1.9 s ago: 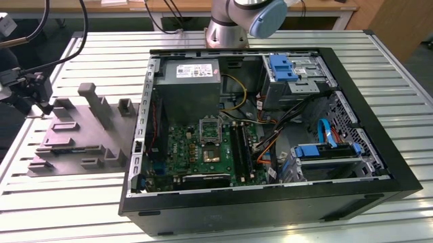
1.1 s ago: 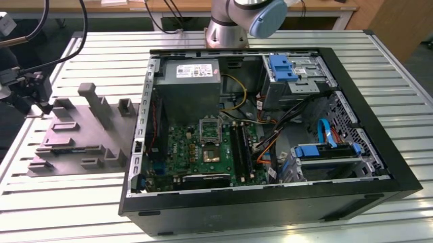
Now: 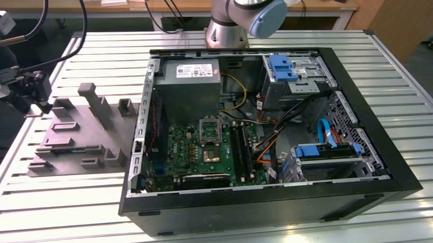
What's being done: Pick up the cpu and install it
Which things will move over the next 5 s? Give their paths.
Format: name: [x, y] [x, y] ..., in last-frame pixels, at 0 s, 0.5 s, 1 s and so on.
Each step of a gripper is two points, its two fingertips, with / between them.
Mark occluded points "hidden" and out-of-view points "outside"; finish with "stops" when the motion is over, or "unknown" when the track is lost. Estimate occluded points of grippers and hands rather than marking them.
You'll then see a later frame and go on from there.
cpu chip: [34, 116] [33, 116] [32, 115] [32, 114] [31, 114] [30, 113] [29, 112] [29, 112] stops

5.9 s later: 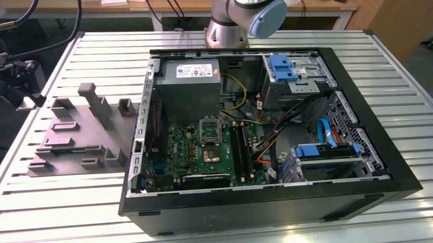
gripper: [43, 109]/[25, 109] [42, 108]/[24, 109] [42, 107]/[23, 108] [41, 106]/[22, 107] [40, 105]/[22, 106] [40, 105]/[21, 106] [39, 104]/[21, 105] stops

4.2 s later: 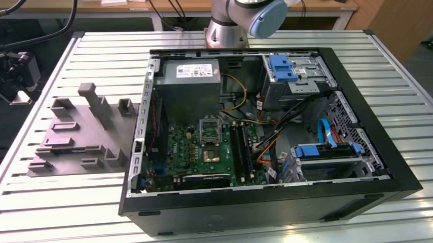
cpu chip: [21, 103] [20, 103] [19, 102] [19, 102] [18, 101] [18, 100] [16, 99] [14, 97] [12, 95] [10, 93] [8, 91]
gripper: [38, 103]/[19, 104] [38, 103]/[19, 103] [37, 102]/[18, 103] [37, 102]/[18, 103] [37, 101]/[17, 102] [36, 101]/[17, 102] [35, 100]/[16, 101] [34, 98]/[14, 99] [32, 96]/[12, 97] [30, 94]/[10, 95] [28, 92]/[8, 93]

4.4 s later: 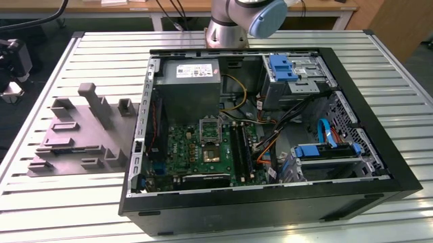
cpu chip: [10, 94] [8, 91] [6, 89] [5, 86] [3, 84] stops
gripper: [31, 95]/[11, 95] [28, 92]/[9, 93] [26, 90]/[6, 91] [24, 87]/[3, 88] [21, 85]/[1, 86] [19, 82]/outside [19, 82]/outside [20, 82]/outside stops

